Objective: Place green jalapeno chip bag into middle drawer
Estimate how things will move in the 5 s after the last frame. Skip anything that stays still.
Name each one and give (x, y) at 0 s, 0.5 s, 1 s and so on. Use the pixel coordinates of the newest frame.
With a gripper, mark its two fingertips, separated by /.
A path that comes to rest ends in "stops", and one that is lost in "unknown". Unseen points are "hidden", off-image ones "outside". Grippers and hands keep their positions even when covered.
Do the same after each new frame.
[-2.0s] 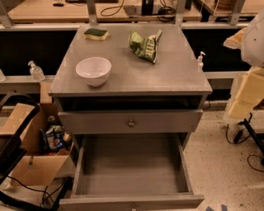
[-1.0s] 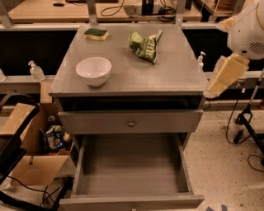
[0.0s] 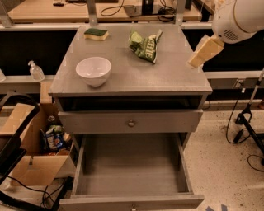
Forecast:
green jalapeno chip bag: (145, 46) (145, 46) (145, 46) (145, 46) (145, 46) (145, 46) (145, 46) (139, 47) (132, 49) (132, 48) (137, 44)
robot gripper with yellow fingers: (191, 66)/(189, 66) (179, 57)/(176, 58) (166, 46)/(163, 47) (160, 48)/(157, 48) (154, 50)/(152, 50) (148, 51)/(146, 50) (141, 48)/(140, 45) (139, 48)/(139, 44) (141, 46)/(140, 43) (144, 43)/(143, 40) (148, 35)/(147, 33)

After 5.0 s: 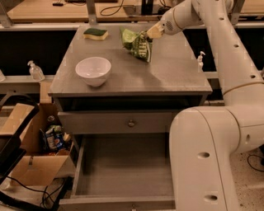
green jalapeno chip bag: (137, 44) (165, 28) (193, 11) (213, 5) (219, 20) (208, 37) (199, 89) (186, 128) (175, 145) (173, 145) (157, 141)
robot gripper with yellow fingers: (148, 35)/(147, 33) outside outside outside outside (231, 23)/(230, 17) (220, 77)/(219, 71) (202, 119)/(203, 113) (184, 138)/(185, 132) (180, 138)/(182, 132) (162, 135)/(163, 130)

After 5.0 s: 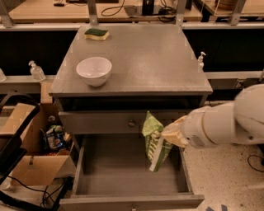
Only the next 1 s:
green jalapeno chip bag: (157, 141) (148, 138) (148, 139)
robot gripper with yellow fingers: (162, 135)/(163, 130) (151, 132)/(153, 128) (150, 132)/(152, 128)

